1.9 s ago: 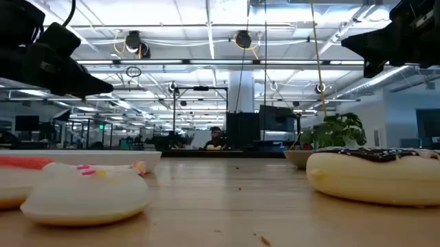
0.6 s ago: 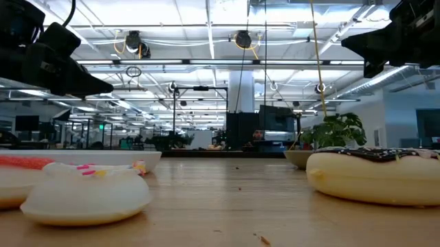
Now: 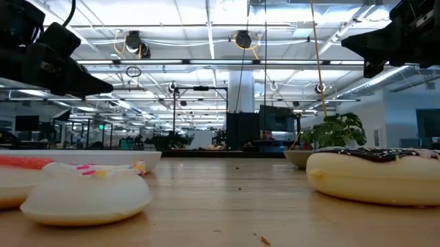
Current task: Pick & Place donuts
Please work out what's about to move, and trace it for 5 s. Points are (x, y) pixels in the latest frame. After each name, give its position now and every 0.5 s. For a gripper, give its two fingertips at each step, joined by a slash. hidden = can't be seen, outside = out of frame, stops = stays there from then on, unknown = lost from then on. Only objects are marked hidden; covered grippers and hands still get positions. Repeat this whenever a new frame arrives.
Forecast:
robot's left gripper: (115, 89)/(114, 88) (115, 89)/(114, 88) (115, 89)/(114, 88) (115, 89)/(114, 88) (115, 89)/(114, 88) (117, 86)/(116, 85) (120, 66)/(119, 65) (109, 53)/(107, 51) (115, 53)/(114, 51) (115, 48)/(114, 47) (115, 48)/(114, 47)
robot's right gripper: (347, 58)/(347, 58) (347, 58)/(347, 58) (347, 58)/(347, 58) (347, 58)/(347, 58) (347, 58)/(347, 58) (347, 58)/(347, 58) (347, 48)/(347, 48) (345, 50)/(345, 50) (345, 61)/(345, 61) (345, 70)/(345, 70) (345, 71)/(345, 71)

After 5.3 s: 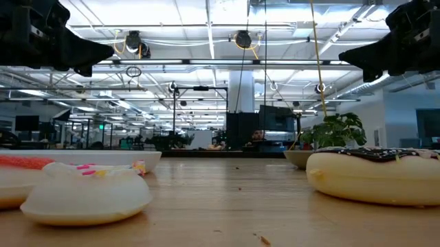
chocolate frosted donut: (382, 176) (382, 176) (382, 176) (382, 176) (382, 176) (382, 176) (382, 176) (382, 176) (384, 176) (387, 177) (381, 167)
robot's left gripper: (115, 52)/(114, 51) (116, 53)/(114, 52) (119, 58)/(118, 57) (119, 57)/(119, 56) (120, 55)/(120, 54) (121, 57)/(120, 56) (121, 57)/(120, 56) (121, 59)/(120, 58) stops
robot's right gripper: (345, 73)/(345, 73) (356, 34)/(356, 34) outside outside outside (321, 59)/(321, 59) (339, 70)/(304, 90) (333, 102)/(297, 113) (338, 160)/(302, 159) (366, 190)/(320, 182) (355, 197)/(320, 188)

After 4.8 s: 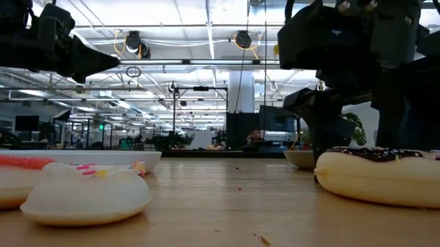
chocolate frosted donut: (389, 177) (368, 152) (362, 94) (357, 36) (343, 13) (316, 41) (317, 94) (325, 130) (325, 142) (324, 146) (328, 152)
robot's right gripper: (372, 225)/(322, 207) (331, 164)/(319, 163) (347, 66)/(339, 70) (342, 12)/(336, 18) (338, 15)/(332, 21) (302, 52)/(300, 54) (311, 113)/(309, 114) (312, 138)/(311, 139) (323, 150)/(323, 151) (321, 155)/(321, 155) (326, 163)/(326, 163)

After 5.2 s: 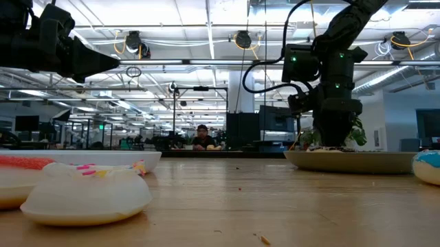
robot's right gripper: (327, 165)/(326, 165) (327, 162)/(325, 161) (326, 152)/(324, 150) (356, 94)/(352, 97) (431, 58)/(429, 59) (417, 43)/(417, 43) (406, 30)/(406, 30) (402, 4)/(402, 4) (427, 41)/(426, 42) outside/(414, 55) outside

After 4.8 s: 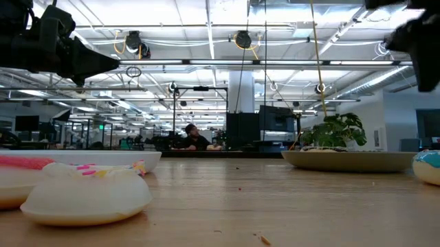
blue frosted donut: (434, 167) (434, 167) (435, 167) (435, 167) (435, 165) (434, 157) (433, 132) (427, 75) (401, 15) (377, 22) (361, 31)
robot's right gripper: outside/(437, 94) outside outside outside outside outside outside outside (391, 22)/(389, 25) (375, 42)/(374, 44) (366, 43)/(365, 45)

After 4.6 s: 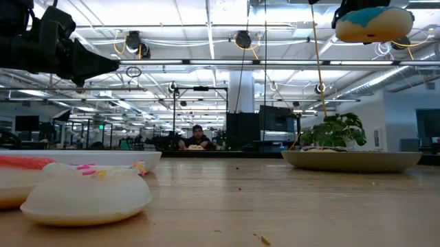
blue frosted donut: (374, 25) (359, 32) (346, 45) (342, 80) (366, 130) (379, 149) (380, 152) stops
robot's right gripper: (373, 42)/(372, 44) (363, 44)/(362, 46) (346, 53)/(345, 55) (334, 85)/(333, 86) (374, 144)/(373, 144) (379, 160)/(378, 161) (382, 162)/(377, 161) (386, 162)/(377, 160) (371, 134)/(364, 133) (367, 77)/(364, 79) (406, 62)/(406, 63)

